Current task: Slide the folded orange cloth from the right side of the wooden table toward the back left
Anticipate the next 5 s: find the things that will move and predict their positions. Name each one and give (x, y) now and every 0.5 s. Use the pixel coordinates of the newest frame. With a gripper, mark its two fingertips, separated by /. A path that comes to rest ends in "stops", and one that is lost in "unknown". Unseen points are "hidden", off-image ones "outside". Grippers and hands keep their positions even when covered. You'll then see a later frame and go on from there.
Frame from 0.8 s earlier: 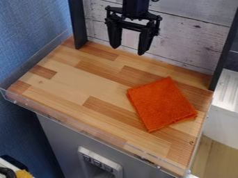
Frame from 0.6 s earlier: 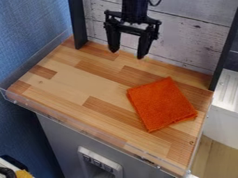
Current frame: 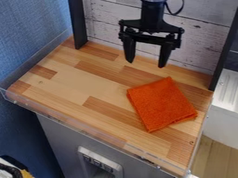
folded orange cloth: (161, 104) (161, 104) (161, 104) (161, 104) (161, 104) (161, 104) (161, 103) (148, 95) (128, 81) (115, 76) (104, 74)
black robot gripper: (130, 63)/(161, 68) (148, 74)/(178, 77) (157, 83)/(180, 85) (167, 92)/(181, 93) (176, 101)/(182, 101) (172, 110)/(178, 110) (169, 114)/(176, 115) (154, 106)/(160, 107) (131, 91)/(135, 93) (116, 87)/(120, 88) (105, 85)/(109, 85)

